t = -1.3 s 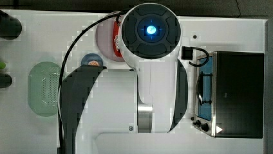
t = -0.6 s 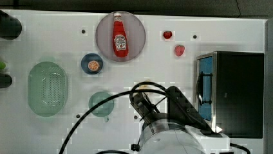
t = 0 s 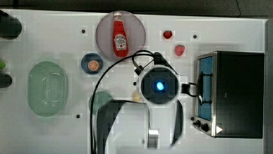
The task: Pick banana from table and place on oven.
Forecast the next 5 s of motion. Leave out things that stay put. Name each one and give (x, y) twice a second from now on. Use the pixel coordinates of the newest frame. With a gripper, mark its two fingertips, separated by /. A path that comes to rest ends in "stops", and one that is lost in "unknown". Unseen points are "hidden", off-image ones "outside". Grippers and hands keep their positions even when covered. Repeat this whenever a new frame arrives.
peeled yellow banana: (142, 91) (142, 91) (142, 91) hidden hidden (145, 86) (151, 74) (182, 73) (222, 87) (253, 102) hidden
gripper: (158, 94)/(143, 76) (152, 97)/(139, 83) (152, 99)/(140, 86) (146, 100)/(138, 91) (145, 93)/(140, 88) (147, 96)/(141, 90) (156, 94)/(147, 84) (184, 85)/(176, 76) (246, 102)/(238, 94) (271, 119)/(256, 106) (265, 109)/(243, 94)

